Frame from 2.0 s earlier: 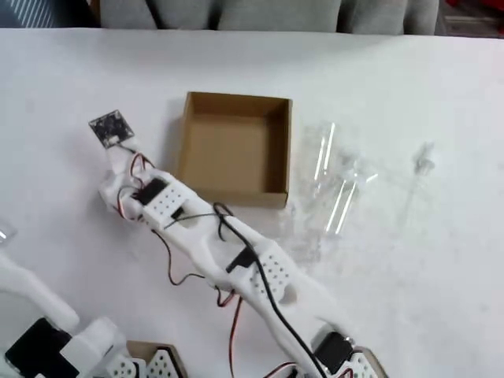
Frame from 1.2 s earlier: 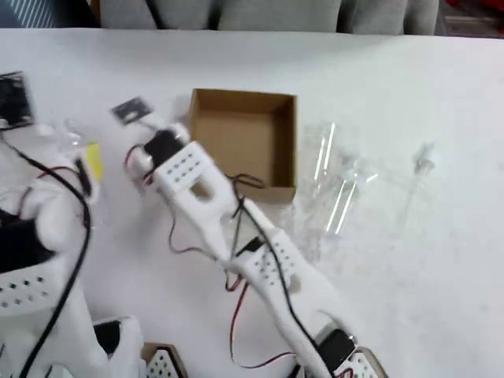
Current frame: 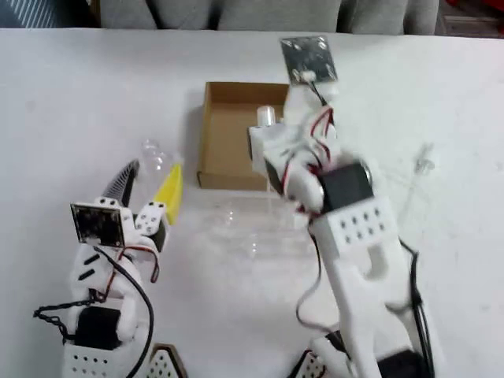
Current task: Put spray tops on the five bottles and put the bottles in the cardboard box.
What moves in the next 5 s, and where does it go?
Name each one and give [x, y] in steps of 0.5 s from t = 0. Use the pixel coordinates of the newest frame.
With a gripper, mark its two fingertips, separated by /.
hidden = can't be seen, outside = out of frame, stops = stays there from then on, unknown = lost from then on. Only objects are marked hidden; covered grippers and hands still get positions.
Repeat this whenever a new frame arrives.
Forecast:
clear plastic bottle: [155, 177] [182, 186] [192, 192] [201, 199] stops
white spray top with tube: [268, 140] [266, 122] [266, 111] [258, 88] [250, 77] [254, 71] [250, 78] [232, 110] [214, 133] [217, 152] [216, 158]
left gripper: [136, 160]/[179, 163] [169, 164]/[210, 173] [183, 168]/[224, 178] [192, 177]/[232, 186] stops
right gripper: [260, 131]/[277, 128] [253, 107]/[278, 101] [254, 100]/[285, 96] [247, 73]/[279, 69] [242, 58]/[269, 57] [246, 50]/[271, 52] [242, 58]/[267, 59] [223, 94]/[247, 93] [203, 121]/[224, 115] [202, 131]/[224, 120] [230, 139]/[250, 131]

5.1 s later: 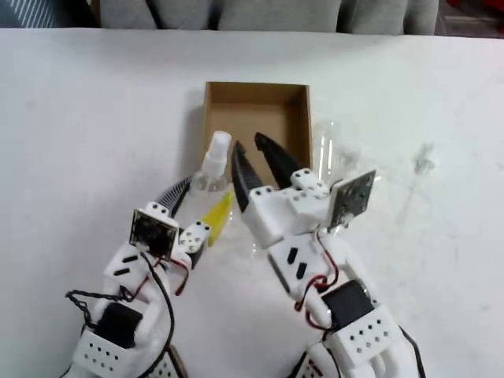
clear plastic bottle: [202, 200] [193, 199] [178, 175] [185, 135] [207, 121] [236, 133] [233, 138] [235, 141] [233, 147] [231, 158] [232, 169]
white spray top with tube: [215, 158] [203, 154] [168, 133] [168, 81] [195, 64] [235, 76] [232, 84] [234, 87] [226, 96] [221, 110] [228, 124]
left gripper: [193, 176]/[232, 188] [182, 172]/[224, 183] [156, 147]/[201, 153] [160, 104]/[203, 108] [186, 92]/[226, 91] [219, 105]/[262, 107] [215, 114]/[259, 116] [217, 116]/[261, 119] [212, 121]/[256, 124] [209, 128]/[254, 134] [215, 137]/[258, 146]
right gripper: [237, 141]/[257, 133] [274, 143]/[283, 144] [271, 154]/[279, 156] [268, 159]/[275, 161] [255, 170]/[261, 170] [240, 177]/[247, 176] [240, 176]/[246, 175] [240, 175]/[246, 174] [239, 174]/[246, 173] [240, 176]/[247, 175] [243, 178]/[250, 176]

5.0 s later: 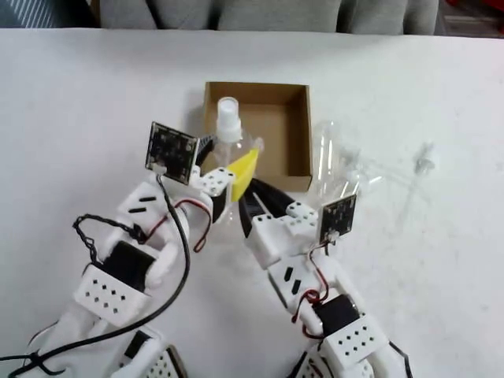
clear plastic bottle: [232, 169] [214, 146] [216, 116] [220, 107] [222, 105] [223, 102] [223, 99] stops
white spray top with tube: [228, 124] [207, 113] [212, 84] [215, 73] [217, 73] [219, 70] [220, 68] [222, 66] stops
left gripper: [215, 137]/[258, 146] [195, 122]/[240, 125] [200, 96]/[239, 97] [202, 86]/[239, 87] [204, 84]/[240, 86] [205, 82]/[241, 84] [206, 80]/[241, 83] [207, 78]/[242, 83] [206, 78]/[243, 85] [202, 87]/[253, 103] [196, 91]/[255, 111]
right gripper: [243, 178]/[250, 176] [243, 176]/[250, 175] [254, 171]/[261, 170] stops

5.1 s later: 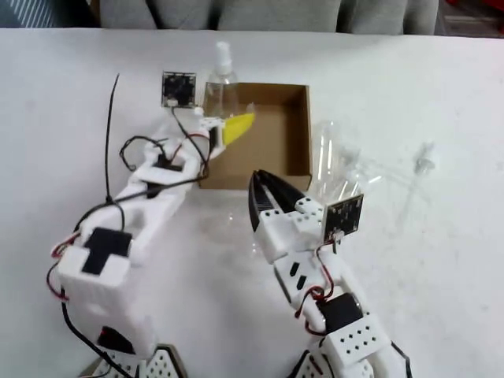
clear plastic bottle: [277, 243] [277, 243] [277, 243] [277, 243] [277, 243] [277, 243] [277, 243] [277, 243] [277, 251] [275, 257] [273, 262]
clear plastic bottle: [256, 217] [256, 217] [256, 217] [256, 217] [256, 217] [256, 217] [256, 217] [256, 217] [256, 216] [255, 211] [255, 205]
left gripper: [194, 92]/[254, 112] [197, 134]/[260, 158] [184, 170]/[246, 186] [162, 182]/[204, 188] [163, 198]/[175, 200] [169, 219]/[179, 224] stops
right gripper: [254, 171]/[261, 170] [256, 171]/[264, 169] [267, 167]/[274, 165] [287, 164]/[293, 162] [316, 178]/[324, 177] [332, 201]/[341, 202] [316, 211]/[324, 212] [317, 230]/[324, 230] [313, 240]/[321, 238] [306, 248]/[314, 246] [298, 255]/[306, 253]

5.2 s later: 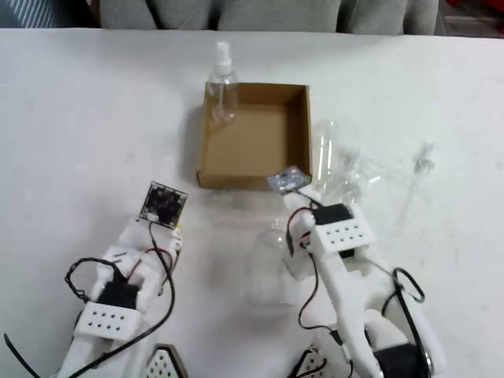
clear plastic bottle: [272, 264] [278, 267] [283, 270] stops
left gripper: [169, 219]/[179, 224] [179, 229]/[189, 233] [194, 237]/[207, 243] [221, 243]/[254, 251] [248, 249]/[301, 259] [258, 248]/[310, 255] [264, 245]/[310, 248] [261, 244]/[315, 247] [260, 247]/[321, 252] [263, 251]/[316, 257] [257, 251]/[314, 254]
right gripper: [295, 258]/[303, 256] [340, 266]/[348, 266] [377, 272]/[385, 273] [379, 272]/[387, 274] [381, 273]/[389, 275] [381, 273]/[389, 275] [381, 273]/[389, 275] [381, 273]/[389, 275] [380, 274]/[387, 276] stops

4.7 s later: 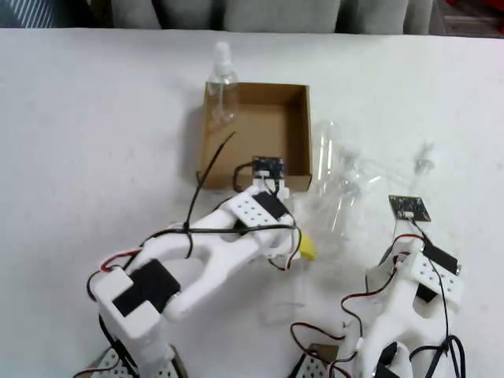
clear plastic bottle: [283, 270] [283, 270] [281, 271] [267, 270] [243, 260] [216, 247] [197, 247] [194, 250] [194, 250] stops
left gripper: [262, 251]/[315, 257] [254, 250]/[313, 253] [255, 253]/[311, 257] [254, 245]/[297, 254] [228, 239]/[269, 243] [195, 234]/[238, 230] [174, 239]/[217, 234] [167, 241]/[213, 237] [165, 242]/[213, 235] [164, 242]/[215, 231] [166, 242]/[220, 228]

